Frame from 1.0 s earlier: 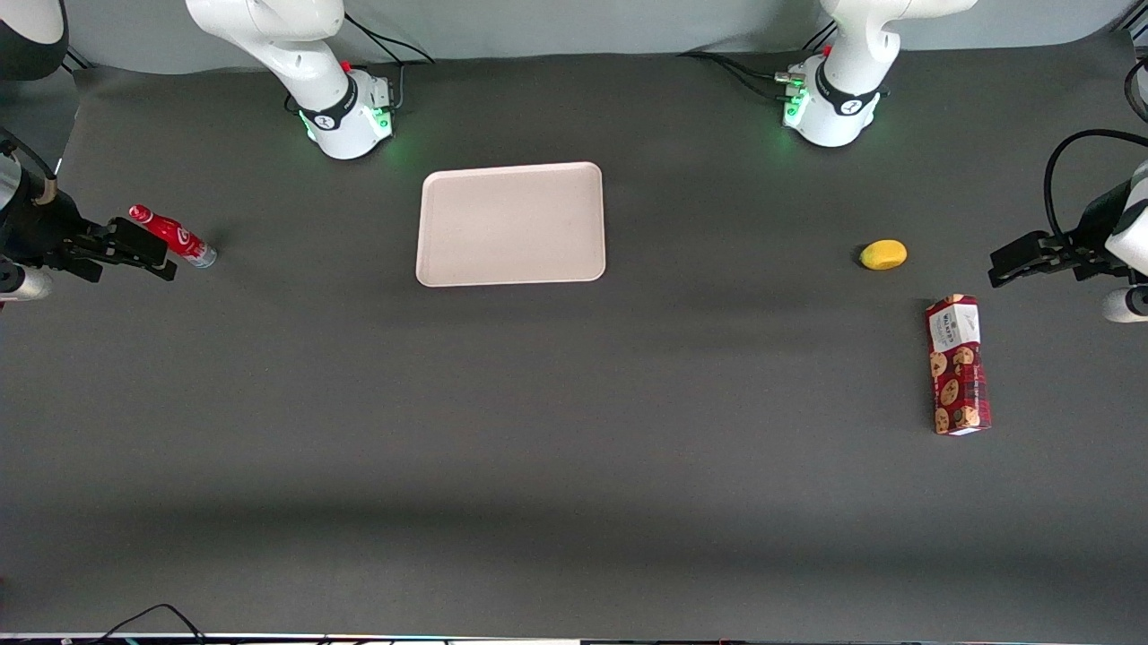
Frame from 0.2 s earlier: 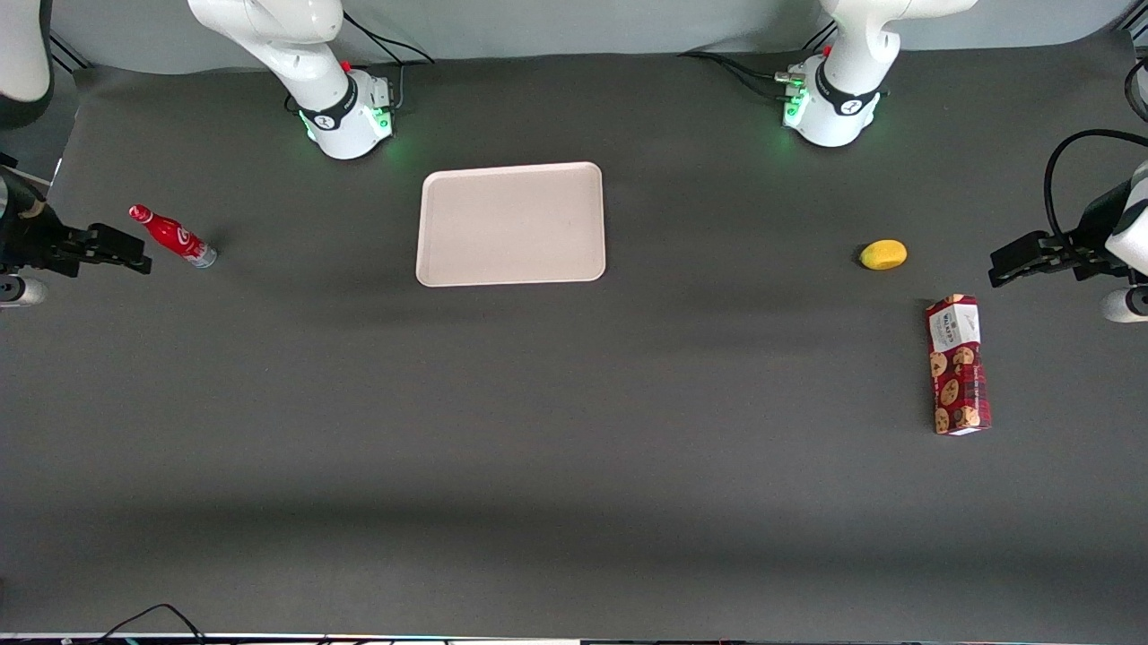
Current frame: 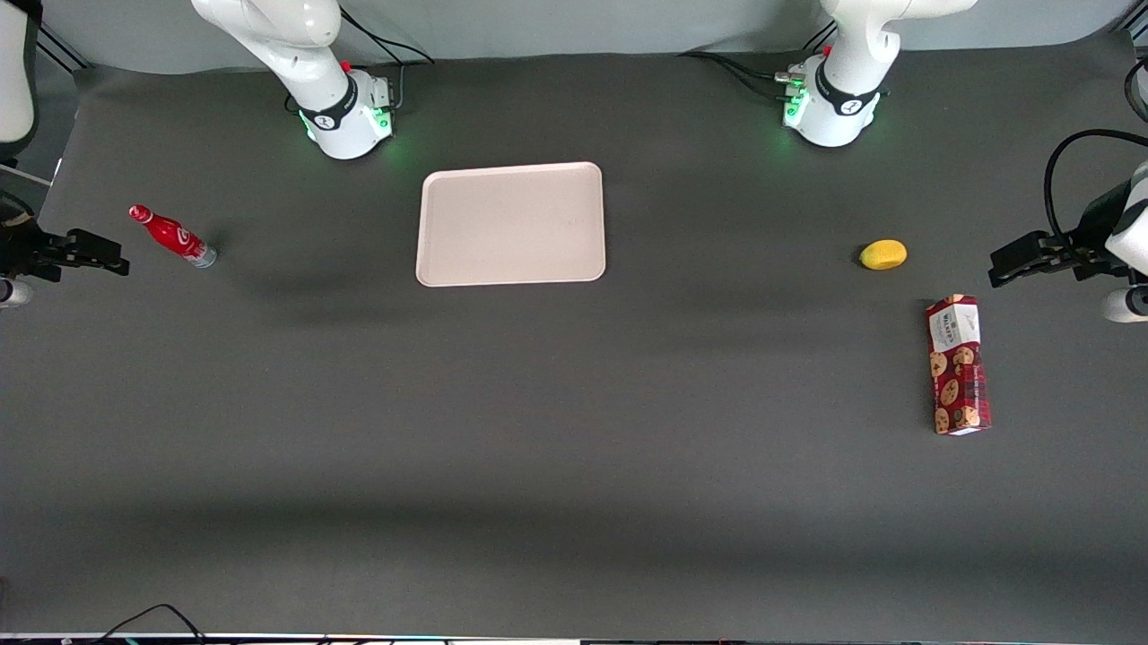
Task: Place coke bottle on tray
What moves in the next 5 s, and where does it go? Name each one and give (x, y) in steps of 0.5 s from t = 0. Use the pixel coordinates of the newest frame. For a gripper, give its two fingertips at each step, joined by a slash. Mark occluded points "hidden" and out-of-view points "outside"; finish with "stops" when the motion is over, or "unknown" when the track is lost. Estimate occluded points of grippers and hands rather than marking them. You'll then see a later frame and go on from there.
red coke bottle: (174, 237) (174, 237) (174, 237) (174, 237) (174, 237) (174, 237) (174, 237) (174, 237) (167, 237) (159, 237) (143, 235)
gripper: (63, 275)/(126, 269) (83, 259)/(136, 251) (102, 233)/(152, 226) (106, 220)/(155, 214) (116, 220)/(163, 214) (122, 220)/(162, 215) (127, 220)/(160, 215) (136, 225)/(163, 221) (145, 224)/(161, 222) (140, 223)/(156, 220) (96, 223)/(116, 219)

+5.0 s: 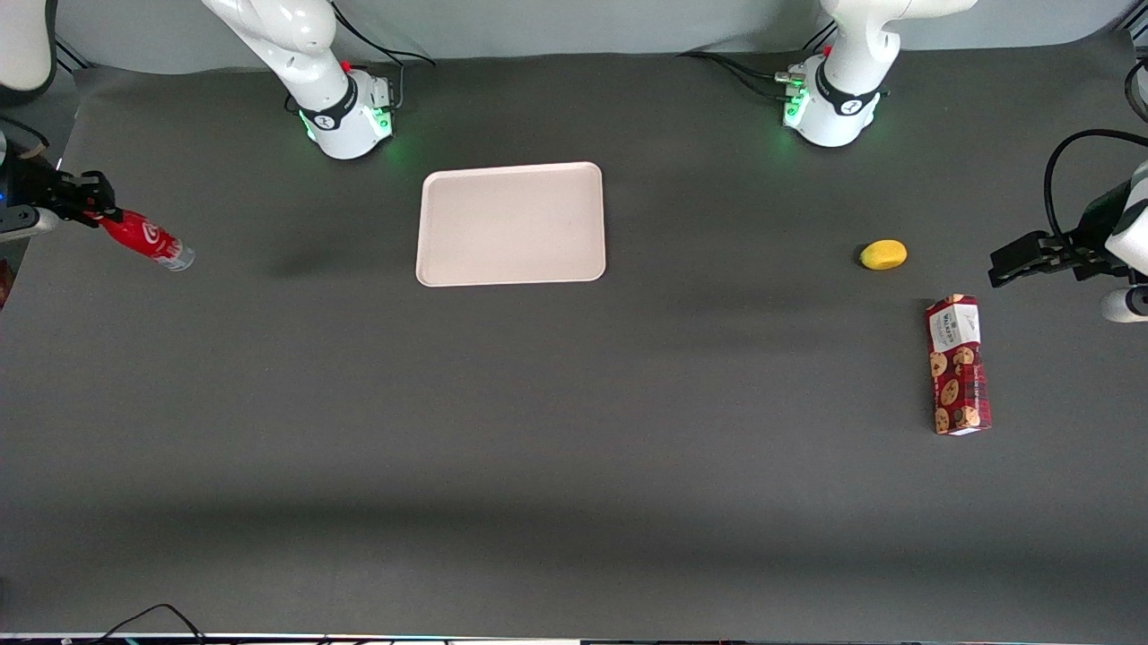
red coke bottle: (142, 235) (309, 235) (410, 224) (434, 223) stops
gripper: (98, 222)/(119, 218) (266, 217)/(288, 215) (381, 207)/(400, 207) (414, 210)/(431, 210) (409, 212)/(426, 213) (409, 215)/(425, 216) (393, 212)/(438, 215) (366, 231)/(415, 234) (272, 253)/(329, 254) (140, 244)/(203, 243) (87, 261)/(156, 260)

